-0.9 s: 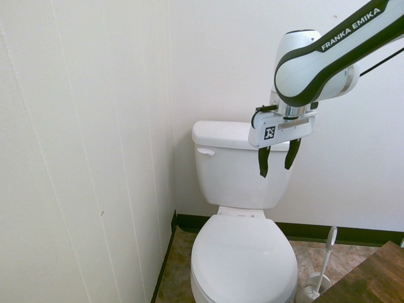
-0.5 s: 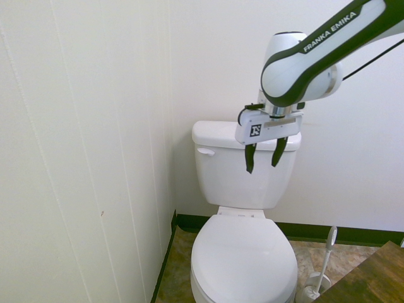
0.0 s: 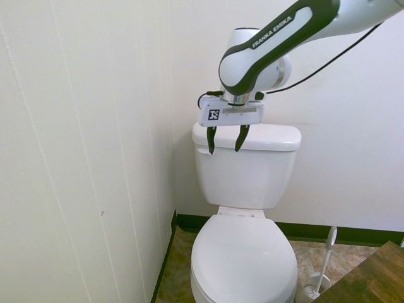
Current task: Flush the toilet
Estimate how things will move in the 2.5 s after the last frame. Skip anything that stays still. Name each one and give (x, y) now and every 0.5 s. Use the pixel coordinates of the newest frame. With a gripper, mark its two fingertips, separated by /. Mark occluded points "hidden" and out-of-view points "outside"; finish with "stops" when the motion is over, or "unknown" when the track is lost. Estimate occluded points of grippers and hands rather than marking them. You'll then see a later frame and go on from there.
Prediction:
robot gripper: (211, 155)/(237, 151) (196, 142)/(220, 140) (198, 141)/(215, 140) (200, 142)/(212, 142) (201, 144)/(208, 144) (203, 146)/(205, 146)

